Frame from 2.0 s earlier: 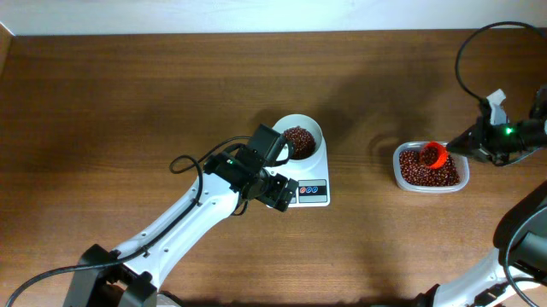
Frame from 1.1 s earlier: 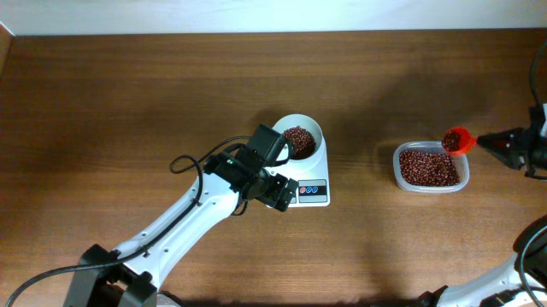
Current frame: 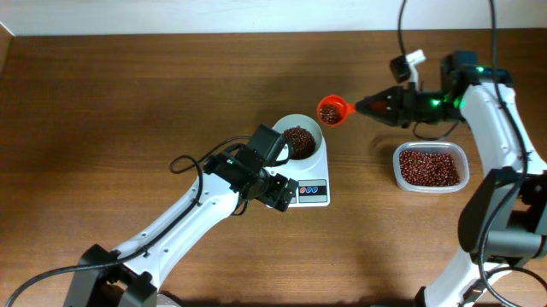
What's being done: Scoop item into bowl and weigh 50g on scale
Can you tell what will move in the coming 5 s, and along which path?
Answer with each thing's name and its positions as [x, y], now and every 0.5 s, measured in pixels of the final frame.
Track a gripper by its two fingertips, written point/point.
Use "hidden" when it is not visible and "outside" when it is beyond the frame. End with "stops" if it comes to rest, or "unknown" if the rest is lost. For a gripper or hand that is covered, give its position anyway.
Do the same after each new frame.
red measuring scoop: [349, 109] [331, 112] [318, 116] [323, 120] [318, 120] [316, 119] [316, 116] [316, 114] stops
right gripper: [356, 105]/[356, 109] [333, 108]/[335, 112] [317, 111]/[319, 116] [321, 115]/[324, 119] [315, 117]/[319, 122] [314, 116]/[318, 121] [314, 113]/[318, 118] [313, 112]/[318, 117] [310, 111]/[314, 116] [307, 111]/[311, 116] [310, 107]/[314, 113]

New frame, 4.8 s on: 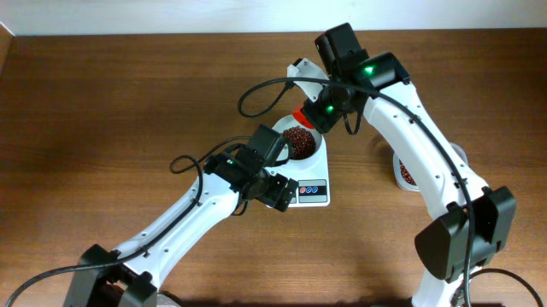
red measuring scoop: [311, 113] [320, 106] [346, 106] [422, 134] [435, 144] [448, 154] [458, 157] [462, 154] [460, 153] [465, 150] [462, 126]
right gripper: [305, 111]/[309, 116] [317, 102]/[320, 107] [344, 102]/[347, 107] [421, 128]/[425, 132] [434, 138]/[437, 142] [447, 148]/[450, 152] [458, 151]/[460, 156] [462, 148]/[464, 153] [460, 148]/[462, 152] [466, 146]/[467, 150] [466, 124]/[466, 129]

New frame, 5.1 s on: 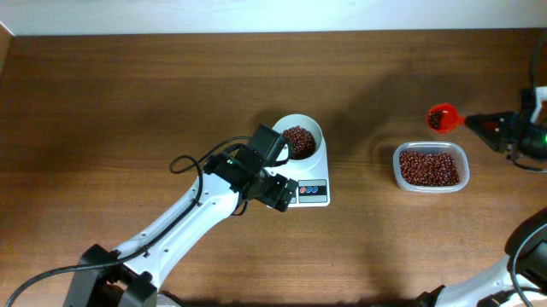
red measuring scoop: [461, 120] [353, 101] [325, 113] [321, 113] [314, 120] [315, 118] [323, 114] [340, 106] [432, 145] [449, 148] [453, 146]
right gripper: [465, 119]/[465, 124] [357, 96]/[358, 101] [324, 108]/[326, 113] [319, 108]/[322, 113] [313, 114]/[316, 119] [314, 113]/[317, 118] [322, 108]/[325, 113] [341, 100]/[343, 104] [434, 138]/[437, 142] [446, 140]/[451, 141] [449, 139]/[454, 140]

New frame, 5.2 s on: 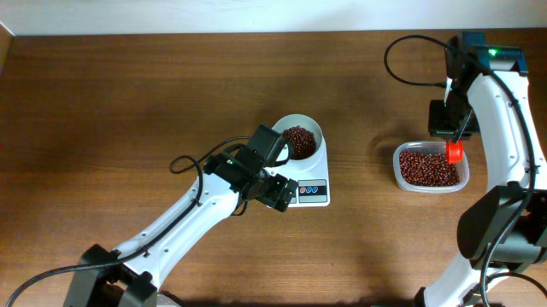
red measuring scoop: [454, 146] [417, 90] [335, 98] [309, 122] [309, 126] [311, 124] [314, 121] [315, 116] [314, 119] [307, 127] [307, 130]
right gripper: [450, 139]/[456, 140] [416, 85]/[419, 89] [333, 93]/[337, 98] [307, 117]/[312, 122] [307, 121]/[311, 126] [310, 119]/[313, 124] [314, 116]/[316, 120] [315, 111]/[316, 115] [313, 114]/[316, 118] [306, 123]/[310, 128] [308, 127]/[311, 132]

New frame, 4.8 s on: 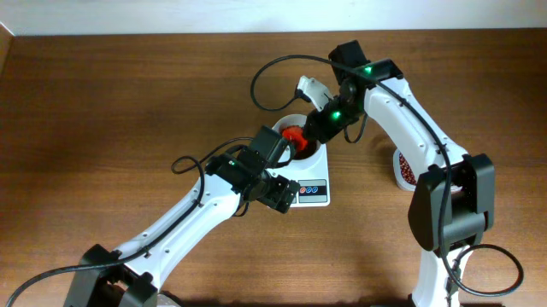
red measuring scoop: [303, 134] [315, 122] [313, 122] [311, 121] [309, 121] [311, 124] [313, 126] [315, 125] [317, 119] [337, 116] [385, 117]
right gripper: [303, 131]/[308, 136] [316, 119]/[319, 125] [314, 119]/[317, 124] [311, 118]/[314, 123] [309, 118]/[312, 123] [311, 120]/[314, 125] [313, 123]/[316, 127] [315, 122]/[318, 127] [317, 116]/[319, 121] [338, 113]/[340, 118] [389, 114]/[391, 119]

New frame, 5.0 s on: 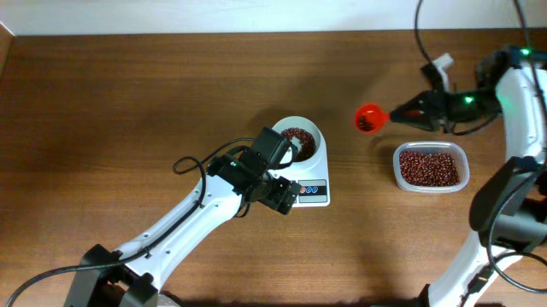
red measuring scoop: [385, 117] [430, 144] [453, 159] [449, 154] [445, 147] [435, 154] [438, 157] stops
right gripper: [389, 114]/[391, 119] [430, 139]/[433, 144] [450, 153]/[454, 157] [445, 148]/[450, 150] [443, 142]/[447, 146] [428, 139]/[460, 153] [437, 138]/[477, 150] [433, 116]/[471, 129] [431, 99]/[467, 112] stops

